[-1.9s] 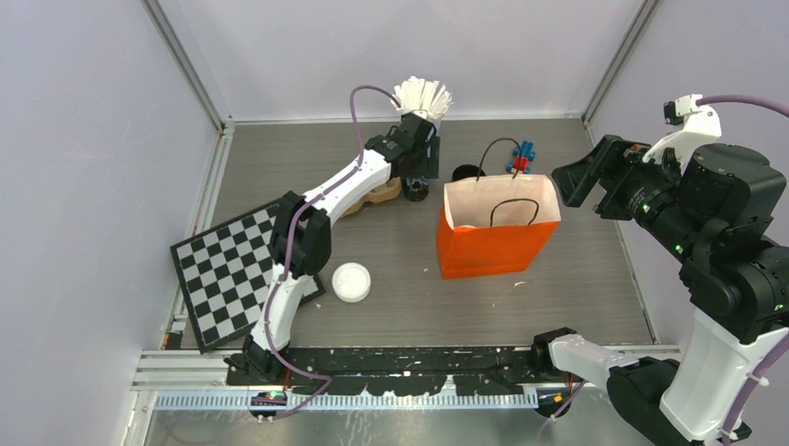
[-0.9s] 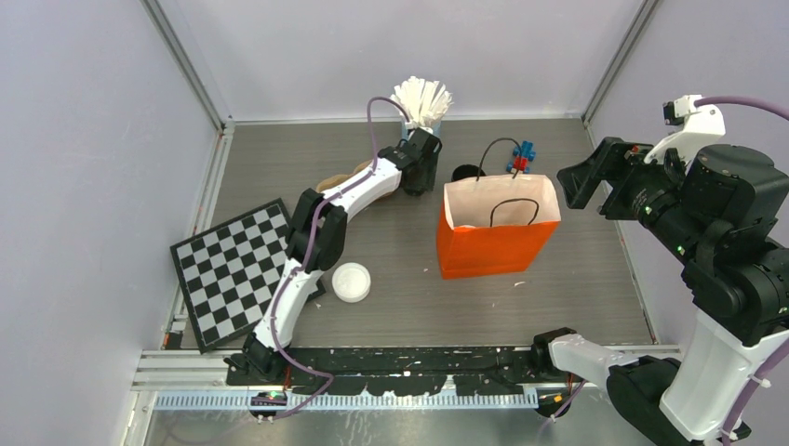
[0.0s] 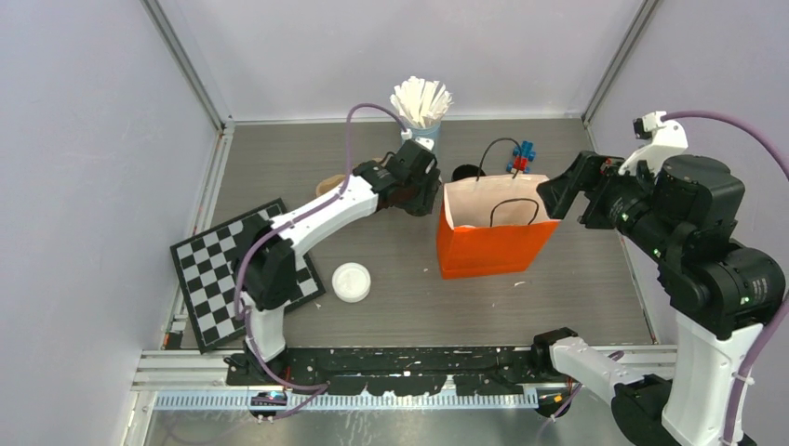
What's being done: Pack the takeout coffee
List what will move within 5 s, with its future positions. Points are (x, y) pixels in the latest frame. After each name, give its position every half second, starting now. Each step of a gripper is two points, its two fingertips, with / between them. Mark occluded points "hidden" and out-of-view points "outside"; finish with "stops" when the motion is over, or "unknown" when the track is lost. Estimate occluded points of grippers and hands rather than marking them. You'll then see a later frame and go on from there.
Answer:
black printed coffee cup with white lid: hidden (396, 185) (403, 196) (414, 214) (419, 222) (419, 222) (418, 224) (417, 227) (418, 227) (414, 223) (413, 222)
robot's left gripper: (406, 201)/(428, 206) (378, 187)/(401, 196) (396, 213)/(408, 233) (405, 222)/(411, 246) (405, 222)/(410, 247) (404, 222)/(409, 247) (404, 222)/(408, 248) (403, 225)/(407, 251) (403, 225)/(407, 251) stops
robot's right gripper: (540, 184)/(585, 188) (492, 156)/(526, 157) (450, 161)/(466, 168) (434, 204)/(455, 208) (434, 207)/(454, 212) (433, 208)/(451, 212) (432, 211)/(451, 215) (432, 220)/(452, 221) (433, 218)/(451, 218) (431, 215)/(453, 216) (427, 213)/(447, 216)

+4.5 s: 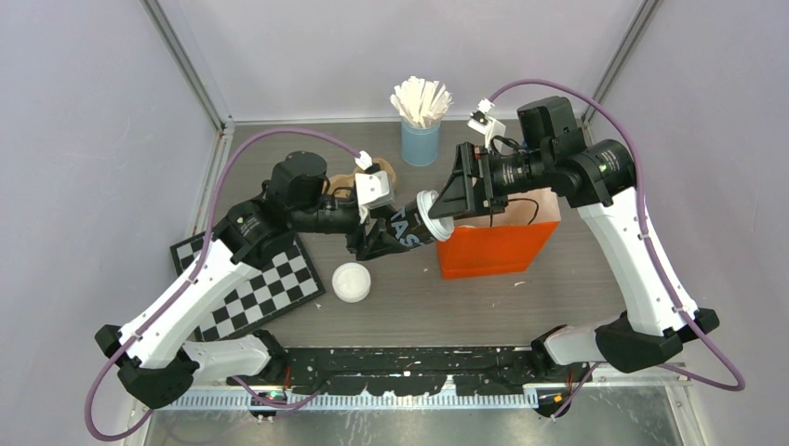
black printed coffee cup with white lid: (414, 223) (413, 222) (446, 194) (479, 166) (532, 160) (558, 170) (550, 180) (543, 190) (504, 204) (467, 219) (459, 234)
orange paper bag: (496, 228) (496, 228) (496, 228) (496, 228) (496, 228) (493, 229) (489, 232) (485, 234) (468, 233) (452, 234) (451, 240)
white-lidded coffee cup: hidden hidden hidden hidden hidden hidden hidden (456, 241) (441, 241) (426, 242) (424, 245)
robot's left gripper: (401, 220)/(405, 247) (399, 219)/(405, 246) (399, 214)/(406, 246) (393, 197)/(410, 237) (423, 183)/(446, 190) (437, 197)/(450, 199) (443, 201)/(449, 202) (439, 204)/(440, 204) (409, 206)/(409, 206) (401, 205)/(409, 208) (384, 207)/(400, 210)
robot's right gripper: (431, 215)/(453, 216) (427, 213)/(447, 216) (429, 212)/(447, 213) (452, 178)/(479, 178) (540, 158)/(578, 165) (565, 182)/(607, 189) (564, 189)/(606, 196) (540, 193)/(580, 195) (484, 205)/(517, 196) (472, 223)/(501, 209) (462, 242)/(489, 221)

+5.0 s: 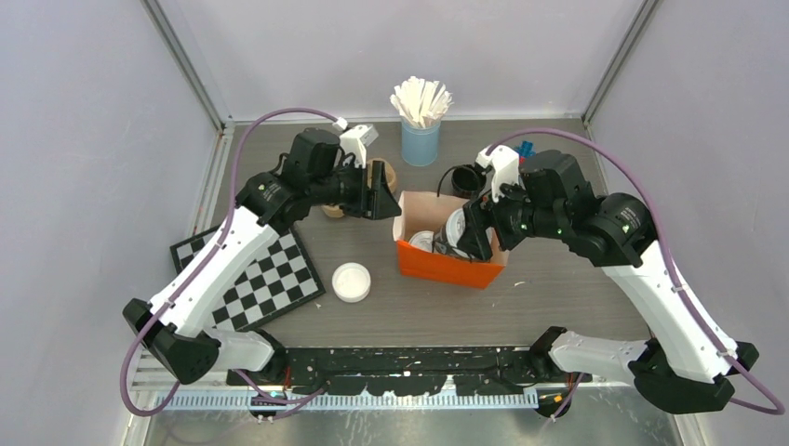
black printed coffee cup with white lid: (459, 235) (451, 251) (451, 255) hidden hidden hidden hidden hidden hidden hidden hidden
orange paper bag: (451, 240) (448, 245) (448, 249) (448, 249) (449, 247) (446, 252) stops
robot's left gripper: (384, 207)/(400, 210) (393, 226)/(409, 230) (400, 235)/(403, 236) (403, 230)/(403, 231) (403, 235)/(404, 236) (395, 242)/(399, 247) (387, 248)/(396, 256) (389, 254)/(390, 255) (386, 249)/(394, 261) (384, 255)/(391, 266) (389, 266)/(390, 267)
robot's right gripper: (461, 244)/(487, 223) (452, 265)/(476, 236) (450, 273)/(472, 241) (444, 262)/(464, 226) (443, 269)/(460, 233) (447, 274)/(460, 237) (440, 278)/(450, 241) (462, 275)/(468, 236) (467, 282)/(468, 243) (463, 281)/(464, 244) (462, 275)/(465, 238)

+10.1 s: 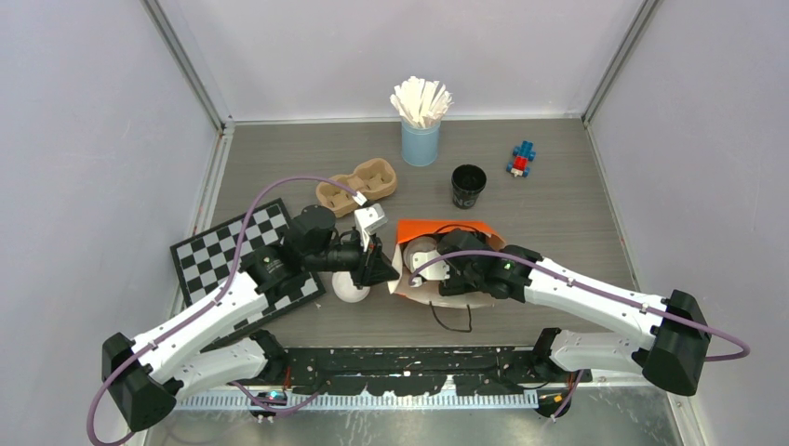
robot's right gripper: (469, 270)/(468, 236) (469, 271)/(466, 234) (467, 271)/(464, 234) (470, 272)/(467, 235) (469, 270)/(467, 234) (463, 274)/(460, 238) (460, 264)/(459, 250) (460, 261)/(460, 253) (461, 255)/(462, 247) (467, 252)/(467, 245) (468, 251)/(469, 245)

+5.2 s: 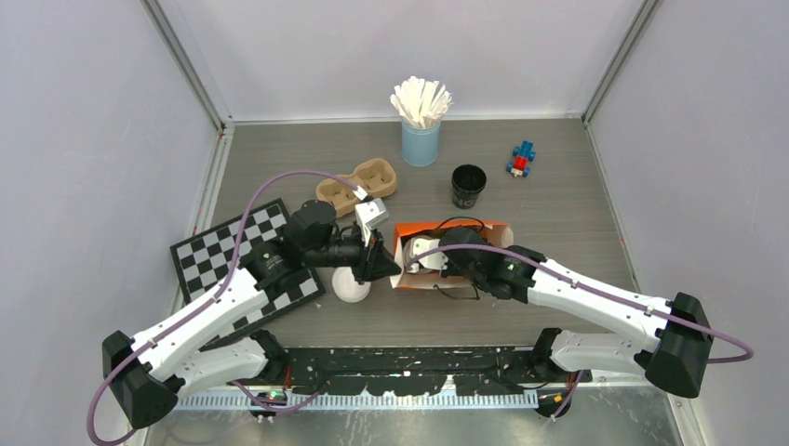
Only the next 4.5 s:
black printed coffee cup with white lid: hidden hidden hidden (460, 248) (458, 241) (456, 232) stops
orange paper bag: (452, 255) (452, 254) (450, 248) (449, 241) (446, 235) stops
robot's left gripper: (399, 266)/(401, 269) (400, 265)/(401, 268) (400, 259)/(402, 262) (400, 253)/(402, 255) (404, 245)/(407, 246) (401, 237)/(407, 239) (388, 217)/(405, 223) (352, 207)/(387, 223) (323, 234)/(357, 245) (321, 236)/(356, 241)
robot's right gripper: (466, 249)/(467, 243) (464, 249)/(465, 242) (458, 248)/(460, 240) (457, 242)/(461, 232) (446, 218)/(454, 210) (436, 192)/(453, 183) (428, 171)/(470, 155) (459, 97)/(502, 94) (449, 108)/(474, 107) (449, 98)/(463, 98)

